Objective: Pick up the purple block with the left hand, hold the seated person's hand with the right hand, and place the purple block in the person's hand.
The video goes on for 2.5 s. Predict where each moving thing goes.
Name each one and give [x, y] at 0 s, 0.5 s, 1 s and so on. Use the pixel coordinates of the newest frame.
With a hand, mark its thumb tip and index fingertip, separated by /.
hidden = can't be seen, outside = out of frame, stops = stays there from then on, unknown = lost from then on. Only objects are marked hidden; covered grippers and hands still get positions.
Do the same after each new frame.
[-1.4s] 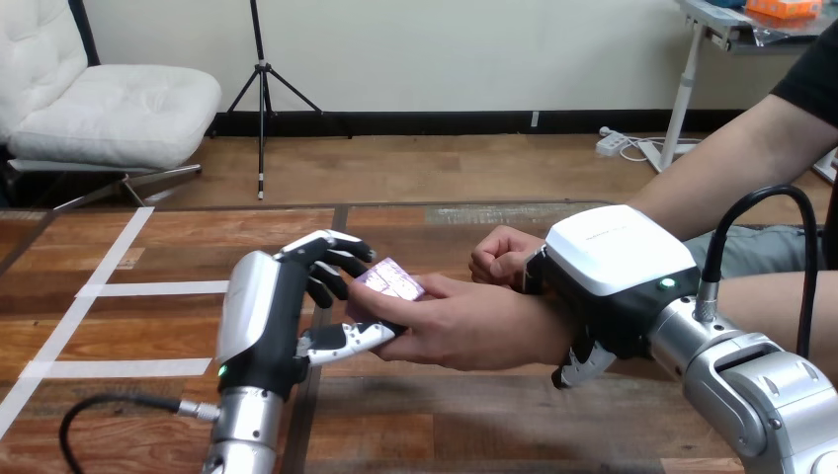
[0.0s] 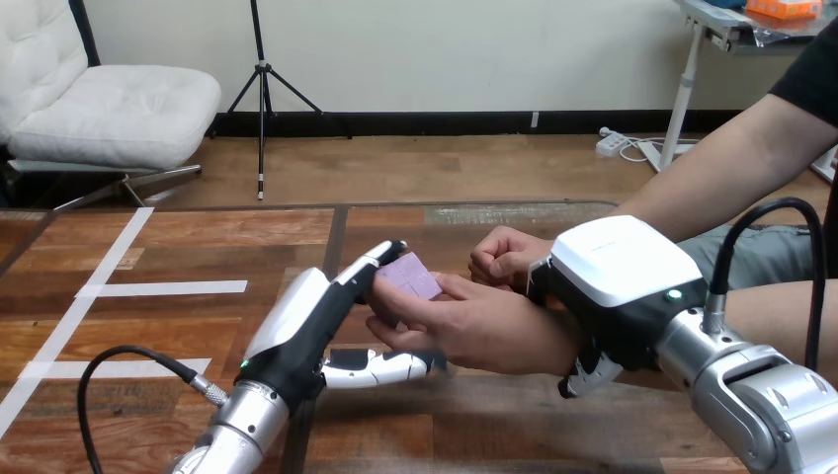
purple block: [407, 284] [412, 286] [416, 289] [419, 290] [419, 295] [420, 299]
left robot hand: [440, 361]/[402, 246] [444, 370]/[410, 247] [446, 376]/[412, 244] [448, 380]/[414, 246] [448, 388]/[414, 252] [448, 393]/[414, 257]
right robot hand: [564, 390]/[536, 297] [567, 393]/[540, 303] [568, 396]/[542, 305] [553, 391]/[516, 271] [531, 387]/[498, 255] [532, 390]/[508, 254]
human hand on the left: [433, 278]/[375, 280] [439, 282]/[380, 288] [443, 284]/[383, 293] [446, 284]/[385, 295] [445, 288]/[385, 301] [445, 291]/[385, 305]

